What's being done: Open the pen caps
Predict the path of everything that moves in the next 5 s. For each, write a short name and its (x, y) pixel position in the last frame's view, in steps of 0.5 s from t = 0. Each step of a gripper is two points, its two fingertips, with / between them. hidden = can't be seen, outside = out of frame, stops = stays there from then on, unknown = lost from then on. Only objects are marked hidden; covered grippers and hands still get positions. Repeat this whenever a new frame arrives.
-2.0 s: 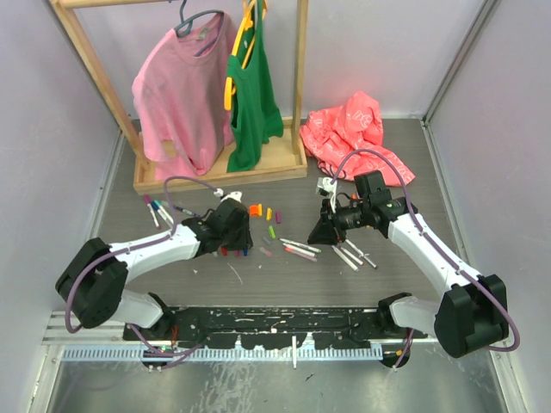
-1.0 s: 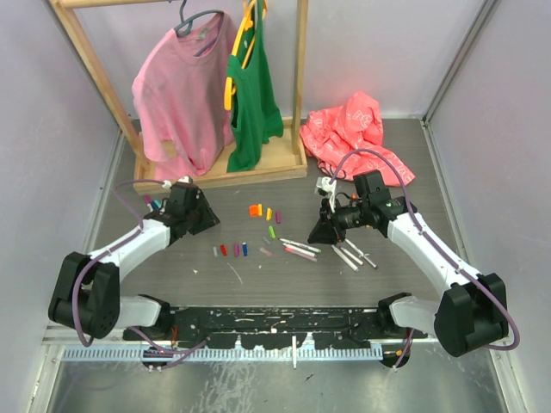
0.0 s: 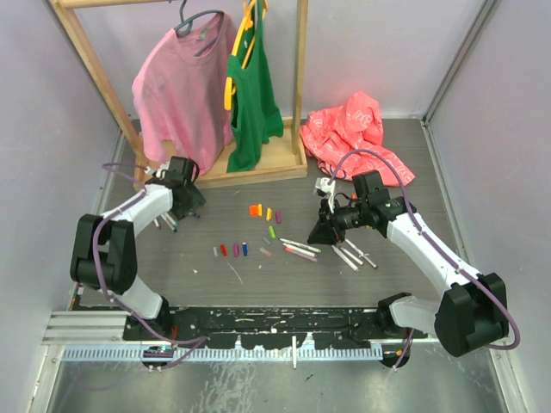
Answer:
white pen: (294, 352) (294, 352) (294, 352) (294, 352) (294, 352) (294, 352) (294, 352) (294, 352) (294, 352) (293, 345) (290, 328)
robot's left gripper: (187, 214)/(199, 205) (183, 219)/(195, 211) (185, 216)/(191, 212) (188, 214)/(190, 213) (188, 214)/(190, 213) (181, 224)/(201, 211) (185, 223)/(207, 210) stops
robot's right gripper: (308, 241)/(308, 238) (307, 242)/(308, 239) (307, 242)/(308, 239) (307, 242)/(308, 239) (306, 243)/(307, 239) (302, 282)/(292, 265) (299, 302)/(284, 293) (304, 327)/(296, 326) (298, 336)/(290, 336) (299, 342)/(293, 342) (296, 339)/(294, 339)

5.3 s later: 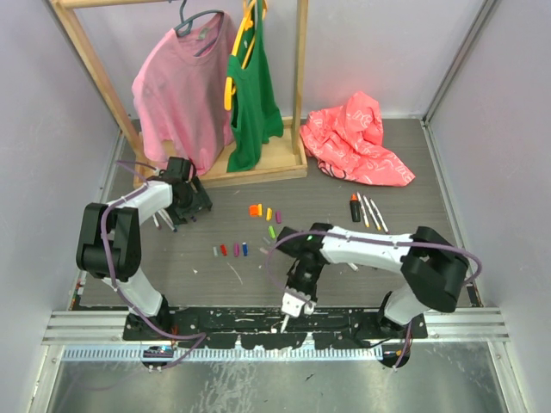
white pen: (288, 317) (310, 295) (332, 277) (346, 266) (368, 244) stops
dark purple pen: (183, 206) (183, 206) (183, 206) (183, 206) (183, 206) (183, 206) (183, 206) (183, 206) (184, 206) (187, 206) (202, 205)
robot's left gripper: (187, 222)/(209, 209) (188, 221)/(210, 209) (189, 221)/(211, 209) (190, 221)/(211, 209) (191, 221)/(212, 208) (192, 220)/(213, 208) (191, 219)/(212, 207) (179, 215)/(197, 207) (183, 213)/(194, 209) (188, 215)/(189, 215) (202, 212)/(204, 212)
robot's right gripper: (291, 309)/(289, 308) (310, 275)/(309, 274) (339, 278)/(339, 277) (353, 264)/(353, 263) (377, 246)/(377, 245) (377, 252)/(378, 250) (377, 244)/(382, 236) (322, 232)/(325, 222) (322, 233)/(326, 223) (321, 234)/(326, 223) (314, 230)/(317, 219)

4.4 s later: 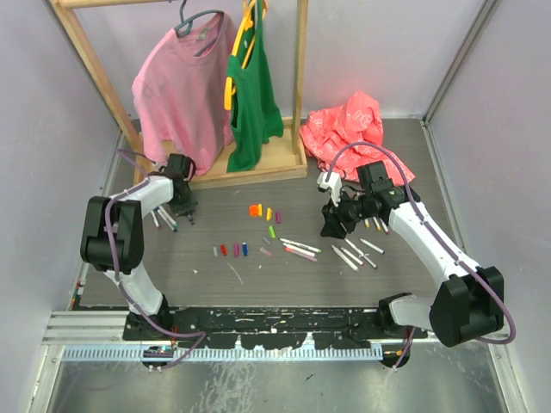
dark purple pen: (185, 206) (197, 206) (239, 203) (278, 205) (300, 206) (307, 206) (309, 206) (311, 202) (313, 204) stops
clear pen cap: hidden (192, 190) (236, 184) (277, 186) (299, 186) (307, 185) (307, 185) (308, 182) (309, 185) hidden hidden
robot's left gripper: (188, 214)/(189, 214) (199, 213)/(200, 212) (239, 212)/(240, 212) (281, 214)/(282, 214) (300, 218)/(301, 218) (308, 218)/(309, 218) (307, 217)/(312, 219) (282, 213)/(297, 219) (280, 187)/(299, 185) (293, 193)/(313, 191) (306, 187)/(314, 186)
robot's right gripper: (322, 234)/(326, 223) (316, 232)/(319, 222) (300, 222)/(305, 209) (298, 215)/(303, 205) (302, 206)/(307, 199) (302, 205)/(304, 202) (301, 209)/(301, 208) (304, 204)/(305, 203) (307, 208)/(308, 206) stops

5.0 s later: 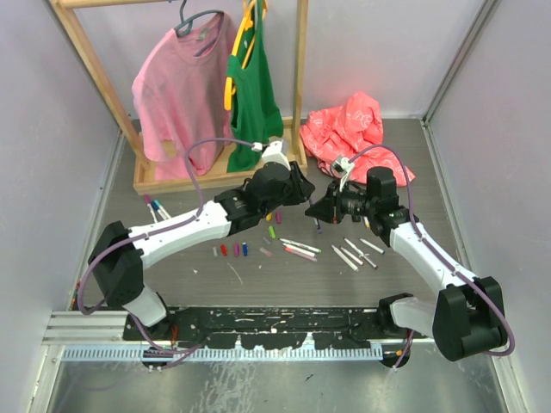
dark purple pen: (313, 206) (311, 207) (310, 207) (313, 206) (313, 205) (313, 203) (309, 202) (325, 202) (359, 187) (380, 192) (393, 200)
clear pen cap: hidden hidden hidden hidden hidden hidden (259, 134) (243, 128) (257, 165) hidden hidden
robot's left gripper: (306, 187)/(314, 186) (309, 187)/(311, 187) (307, 185)/(309, 185) (307, 184)/(314, 183) (309, 187)/(314, 186) (310, 184)/(311, 184) (274, 143)/(276, 143) (256, 126)/(257, 126) (279, 178)/(280, 178) (317, 200)/(319, 201) (313, 205)/(314, 205)
robot's right gripper: (306, 211)/(307, 210) (306, 212)/(307, 211) (302, 215)/(304, 212) (302, 215)/(303, 214) (303, 213)/(304, 212) (304, 212)/(305, 210) (298, 205)/(299, 204) (307, 213)/(308, 211) (356, 188)/(358, 187) (381, 194)/(384, 193) (386, 199)/(388, 199)

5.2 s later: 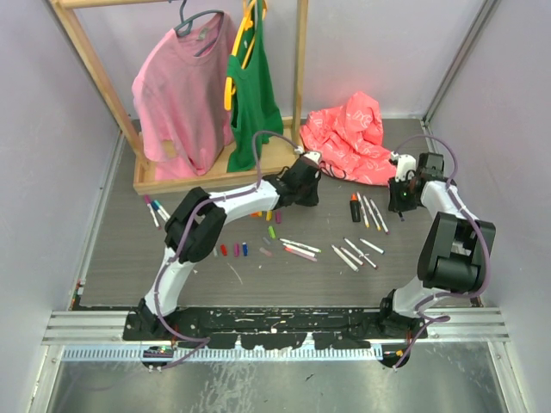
dark purple pen: (396, 205) (396, 210) (394, 212) stops
robot's left gripper: (315, 200)/(316, 201) (308, 199)/(310, 199) (301, 199)/(305, 200) (298, 199)/(302, 199) (297, 198)/(303, 199) (296, 199)/(305, 200) (298, 199)/(309, 201) (262, 208)/(279, 213) (206, 219)/(226, 219) (164, 222)/(182, 212) (169, 217)/(180, 210)
robot's right gripper: (391, 209)/(393, 208) (390, 215)/(393, 215) (389, 218)/(392, 218) (389, 217)/(393, 217) (389, 217)/(393, 216) (388, 217)/(393, 216) (395, 204)/(402, 203) (376, 189)/(384, 187) (336, 194)/(342, 188) (337, 197)/(342, 192) (337, 198)/(343, 193)

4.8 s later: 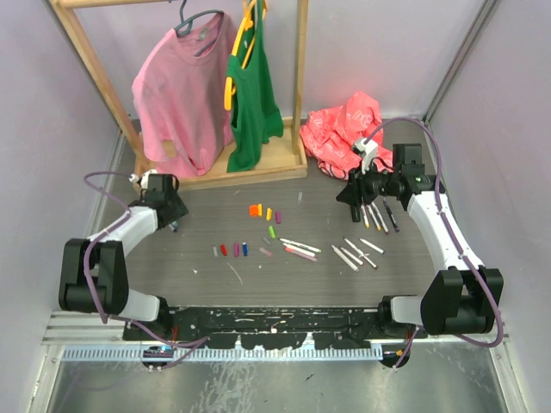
white marker with teal cap: (165, 213) (165, 213) (166, 213) (167, 212) (171, 211) (180, 210) (207, 210) (258, 209) (287, 208) (301, 207) (315, 206)
robot's left gripper: (168, 219)/(181, 211) (169, 217)/(179, 211) (169, 220)/(178, 214) (169, 220)/(177, 215) (171, 219)/(174, 217) (181, 222)/(183, 220) (203, 216)/(205, 215) (257, 215)/(258, 215) (299, 218)/(301, 219) (314, 216)/(316, 216) (318, 217)/(320, 218)
robot's right gripper: (337, 198)/(343, 193) (337, 198)/(343, 193) (337, 198)/(343, 193) (337, 199)/(343, 193) (337, 199)/(343, 193) (337, 199)/(342, 193) (329, 203)/(334, 198) (319, 210)/(323, 203) (318, 204)/(321, 193) (313, 205)/(315, 198) (312, 204)/(313, 203)

